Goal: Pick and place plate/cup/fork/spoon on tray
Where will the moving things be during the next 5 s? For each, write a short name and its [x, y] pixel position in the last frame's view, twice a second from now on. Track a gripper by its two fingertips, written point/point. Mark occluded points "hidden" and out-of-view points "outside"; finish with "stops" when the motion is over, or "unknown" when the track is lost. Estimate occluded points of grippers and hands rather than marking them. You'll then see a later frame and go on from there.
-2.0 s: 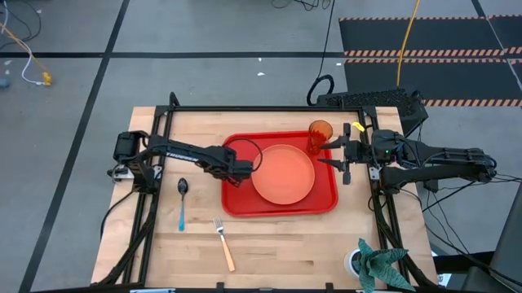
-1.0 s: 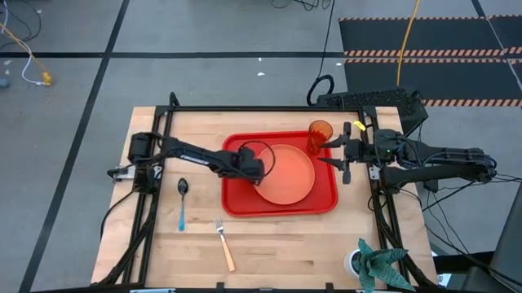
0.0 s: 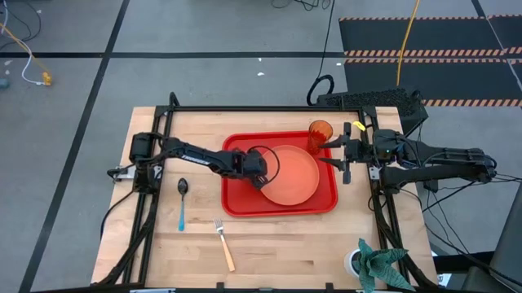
robot's left gripper: [256, 166]/[257, 167] [259, 168]/[259, 169] [253, 178]/[253, 179] [234, 181]/[235, 181] [236, 176]/[237, 177] [236, 176]/[237, 177] [238, 172]/[239, 173] [243, 173]/[243, 174] [229, 198]/[230, 198] [191, 202]/[193, 202] [177, 208]/[189, 212]

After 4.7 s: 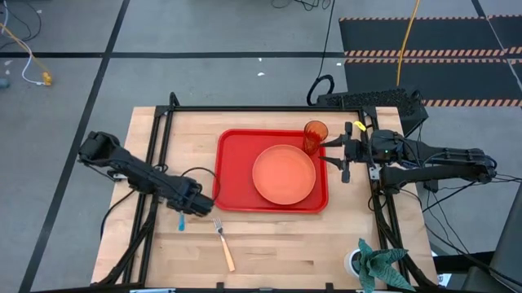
blue-handled spoon: [182, 203] [183, 203] [185, 203] [193, 200] [200, 193] [199, 192] [202, 191] [203, 190] hidden hidden hidden
robot's left gripper: [178, 206]/[184, 208] [181, 208]/[192, 212] [185, 208]/[191, 209] [190, 205]/[191, 206] [207, 192]/[207, 192] [203, 190]/[203, 190] [189, 197]/[195, 198] [194, 194]/[205, 195] [190, 186]/[200, 187] [199, 183]/[208, 185] [209, 184]/[210, 185]

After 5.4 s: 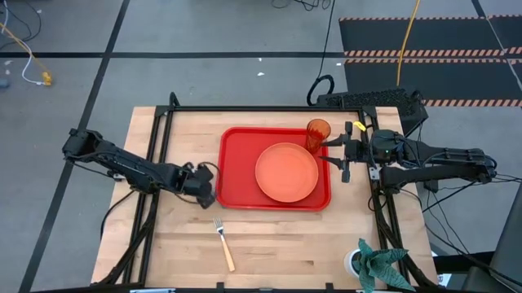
blue-handled spoon: hidden hidden hidden [201, 177] [207, 173] hidden [212, 166] hidden hidden [203, 175] [202, 176]
robot's left gripper: [209, 184]/[211, 187] [205, 182]/[206, 187] [199, 177]/[200, 181] [201, 163]/[203, 168] [200, 157]/[203, 160] [211, 159]/[215, 160] [208, 159]/[212, 159] [215, 163]/[218, 164] [209, 168]/[213, 169] [200, 175]/[204, 176] [201, 174]/[205, 176]

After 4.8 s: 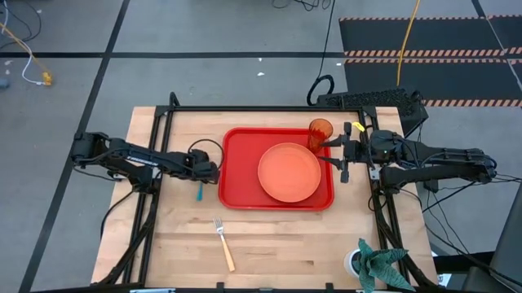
blue-handled spoon: [202, 176] [202, 176] [214, 172] [225, 168] [234, 165] stops
robot's left gripper: [199, 175]/[204, 176] [201, 176]/[202, 177] [213, 171]/[213, 171] [233, 157]/[234, 157] [236, 160]/[237, 160] [234, 161]/[235, 161] [235, 160]/[237, 160] [232, 159]/[239, 160] [235, 157]/[242, 158] [249, 150]/[254, 156] [241, 150]/[246, 156]

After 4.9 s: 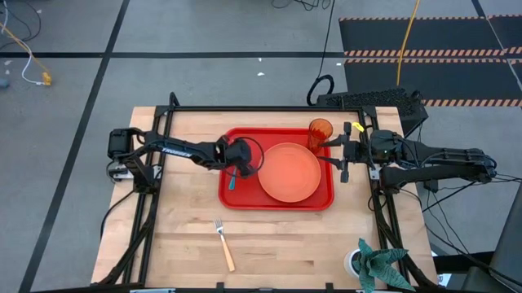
robot's left gripper: [243, 151]/[247, 156] [242, 148]/[247, 154] [242, 153]/[247, 158] [228, 146]/[233, 152] [244, 145]/[249, 151] [259, 133]/[263, 141] [229, 122]/[232, 129] [230, 133]/[230, 142] [223, 181]/[217, 190] [212, 224]/[210, 227] [217, 236]/[209, 243]
robot's right gripper: [317, 156]/[318, 146] [317, 156]/[318, 146] [317, 156]/[318, 146] [317, 156]/[318, 146] [316, 156]/[317, 145] [311, 154]/[313, 144] [276, 149]/[278, 140] [251, 198]/[252, 191] [252, 228]/[256, 221] [267, 233]/[272, 225] [298, 226]/[306, 221]

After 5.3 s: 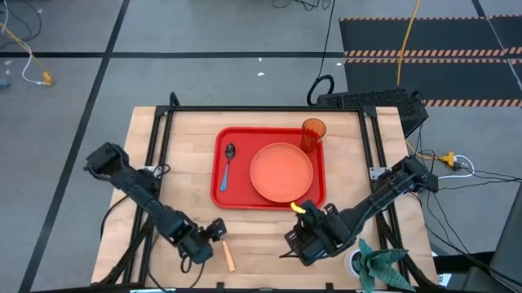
peach-handled fork: [224, 244] [224, 244] [223, 243] [221, 235] [228, 212] [238, 180] [241, 169] [243, 166] stops
robot's left gripper: [220, 240]/[211, 246] [225, 236]/[220, 239] [225, 236]/[221, 238] [221, 226]/[221, 226] [232, 197]/[232, 197] [238, 169]/[238, 169] [241, 159]/[241, 159] [241, 156]/[238, 158] [241, 149]/[234, 152] [240, 151]/[239, 159] [257, 179]/[255, 189]
robot's right gripper: [298, 223]/[306, 218] [287, 227]/[295, 221] [282, 225]/[289, 218] [284, 222]/[291, 214] [289, 221]/[295, 213] [295, 235]/[301, 227] [301, 239]/[307, 232] [302, 237]/[308, 228] [303, 231]/[308, 223] [302, 230]/[308, 222] [299, 224]/[305, 216]

